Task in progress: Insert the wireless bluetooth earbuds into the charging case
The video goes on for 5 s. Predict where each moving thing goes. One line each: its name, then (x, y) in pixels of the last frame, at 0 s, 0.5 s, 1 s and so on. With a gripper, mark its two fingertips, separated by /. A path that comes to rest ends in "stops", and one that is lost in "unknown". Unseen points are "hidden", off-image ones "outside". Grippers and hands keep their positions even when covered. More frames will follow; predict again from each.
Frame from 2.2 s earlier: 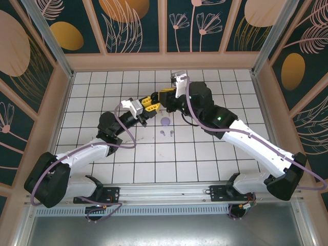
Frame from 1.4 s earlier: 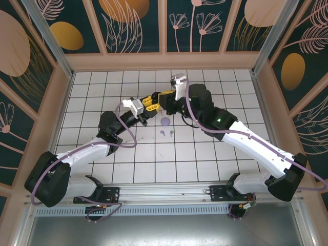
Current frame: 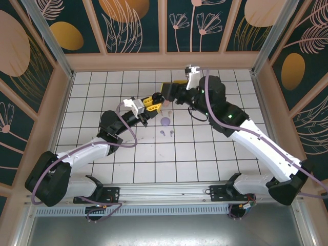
black charging case: (158, 98) (159, 100) (160, 101) (158, 104) (144, 112) (138, 118) stops
robot's left gripper: (158, 100)/(160, 103) (160, 102)/(162, 106) (163, 106)/(164, 109) (159, 101)/(161, 103) (137, 112)/(139, 111) (139, 120)/(141, 119) (132, 118)/(139, 116) (118, 104)/(127, 102) (114, 88)/(123, 86) (113, 88)/(123, 84) (106, 88)/(117, 82)
robot's right gripper: (163, 84)/(174, 83) (159, 73)/(160, 73) (161, 96)/(161, 96) (184, 100)/(185, 100) (184, 122)/(187, 122) (180, 121)/(188, 122) (179, 120)/(190, 122) (178, 120)/(191, 121) (167, 118)/(179, 119) (161, 119)/(173, 120) (160, 120)/(172, 120)

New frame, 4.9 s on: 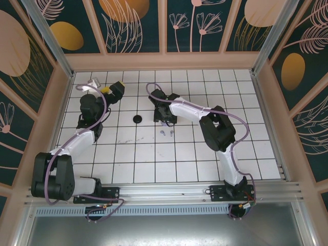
purple charging case: (165, 121) (165, 121) (165, 121) (164, 114) (161, 105) (159, 95) (157, 95) hidden hidden (155, 95) (159, 98)
robot's left gripper: (108, 87)/(120, 82) (105, 89)/(115, 81) (107, 91)/(116, 83) (114, 89)/(122, 84) (137, 100)/(144, 101) (145, 102)/(148, 103) (151, 100)/(153, 101) (153, 96)/(155, 96) (154, 95)/(155, 96) (155, 96)/(156, 96) (159, 95)/(160, 95)
robot's right gripper: (160, 119)/(171, 120) (161, 122)/(172, 122) (162, 121)/(170, 122) (161, 121)/(169, 122) (161, 96)/(168, 100) (157, 90)/(163, 95) (155, 90)/(161, 96) (151, 92)/(157, 98) (151, 92)/(157, 97) (151, 86)/(161, 95) (184, 94)/(194, 102)

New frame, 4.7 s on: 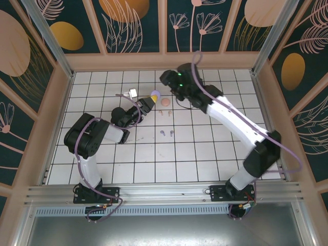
purple charging case: (155, 95) (162, 99) (165, 102) (165, 104) (166, 105) (167, 104) stops
robot's left gripper: (155, 96)/(156, 96) (162, 97)/(163, 97) (164, 103)/(164, 104) (166, 106)/(166, 107) (166, 106)/(166, 107) stops
robot's right gripper: (163, 78)/(173, 88) (187, 106)/(199, 110) (176, 106)/(187, 105) (170, 103)/(180, 101) (169, 102)/(177, 101) (177, 102)/(185, 102) (171, 104)/(179, 102) (172, 102)/(180, 102) (178, 101)/(185, 100) (173, 105)/(178, 105) (172, 104)/(176, 103)

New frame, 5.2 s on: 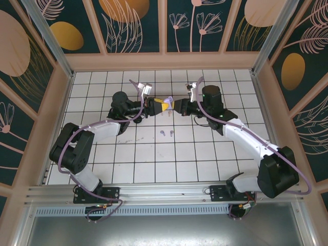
purple charging case: (169, 103) (171, 100) (178, 100) (178, 106) (172, 109) (171, 109) (170, 109) (170, 107) (169, 99) (165, 91) (155, 84)
robot's left gripper: (168, 104)/(168, 105) (167, 102)/(169, 105) (168, 93)/(171, 100) (169, 103)/(171, 109) (169, 108)/(169, 113) (169, 109)/(169, 114) (169, 110)/(169, 114) (170, 110)/(170, 111) (169, 106)/(170, 108) (166, 95)/(167, 97) (155, 85)/(157, 87)
robot's right gripper: (172, 104)/(173, 103) (175, 101)/(175, 101) (185, 100)/(185, 100) (184, 105)/(184, 105) (176, 108)/(176, 108) (175, 108)/(175, 108) (174, 108)/(174, 108) (175, 107)/(175, 107) (173, 103)/(181, 99) (176, 96)/(187, 95) (173, 82)/(183, 82)

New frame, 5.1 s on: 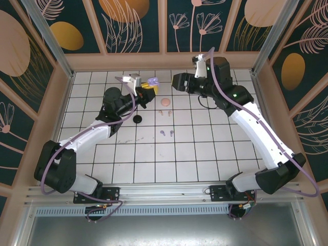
purple charging case: (153, 83) (148, 85) (142, 89) (138, 90) (131, 88) stops
robot's left gripper: (154, 85)/(156, 87) (150, 86)/(152, 88) (142, 90)/(145, 92) (142, 96)/(145, 98) (135, 90)/(137, 92) stops
robot's right gripper: (173, 80)/(183, 81) (174, 75)/(183, 77) (179, 100)/(187, 103) (166, 123)/(173, 123) (160, 129)/(166, 127) (159, 131)/(165, 129) stops

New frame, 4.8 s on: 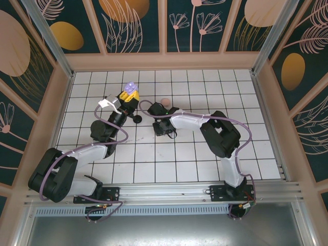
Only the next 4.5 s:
purple charging case: (131, 88) (131, 88) (134, 90) (139, 93) (145, 95) (153, 95) hidden hidden hidden hidden
robot's left gripper: (133, 90)/(136, 91) (134, 90)/(136, 91) (134, 90)/(137, 91) (139, 91)/(142, 93) (146, 97)/(148, 100) (155, 97)/(157, 100) stops
robot's right gripper: (160, 131)/(165, 130) (160, 131)/(165, 130) (162, 131)/(164, 130) (166, 108)/(168, 108) (170, 82)/(172, 82) (159, 87)/(161, 86) (154, 89)/(156, 88) (154, 89)/(156, 89) (153, 91)/(155, 90) (153, 93)/(155, 93)

